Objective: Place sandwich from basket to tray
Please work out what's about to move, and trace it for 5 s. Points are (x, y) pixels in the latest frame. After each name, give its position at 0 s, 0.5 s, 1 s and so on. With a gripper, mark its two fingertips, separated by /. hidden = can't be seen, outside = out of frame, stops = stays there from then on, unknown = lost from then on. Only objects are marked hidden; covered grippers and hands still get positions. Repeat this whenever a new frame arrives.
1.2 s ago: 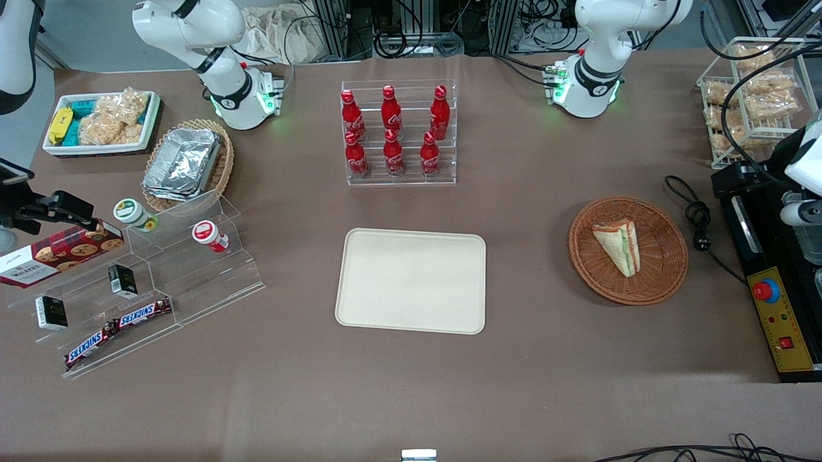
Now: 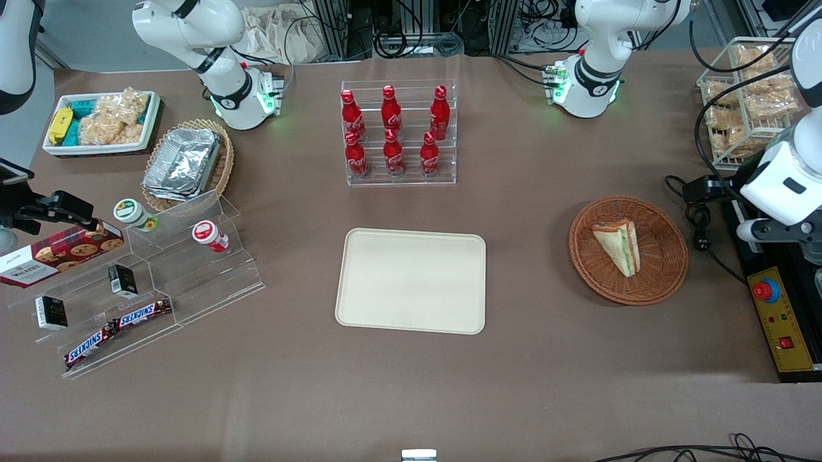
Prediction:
wrapped triangular sandwich: (619, 245) (619, 245) (619, 245) (619, 245) (619, 245) (622, 244) (642, 239) (661, 233) (646, 237) (560, 258) hidden
gripper: (689, 207)/(745, 205) (664, 205)/(717, 205) (641, 208)/(688, 208) (629, 232)/(668, 226) (624, 246)/(656, 232) (614, 255)/(642, 238) (621, 245)/(631, 240) (645, 236)/(653, 232) (656, 227)/(664, 225) (547, 257)/(554, 257) (481, 278)/(487, 279)

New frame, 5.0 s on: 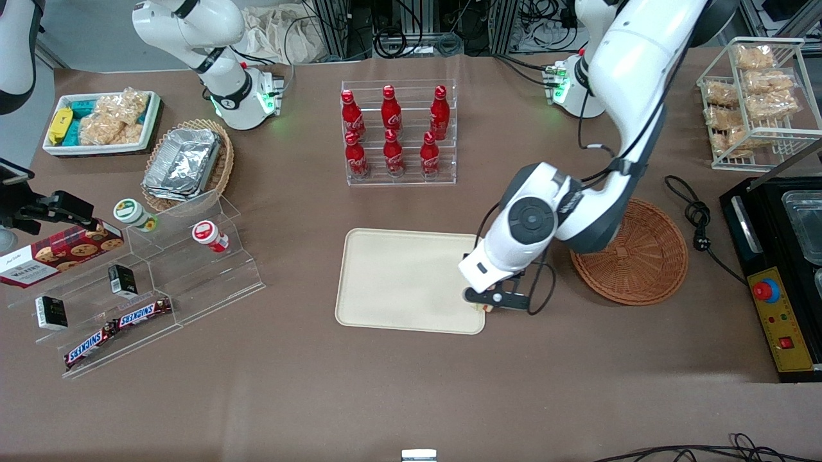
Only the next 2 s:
gripper: (482, 278)/(488, 278) (471, 279)/(477, 280) (462, 279)/(481, 281) (461, 278)/(497, 278) (521, 267)/(564, 267)

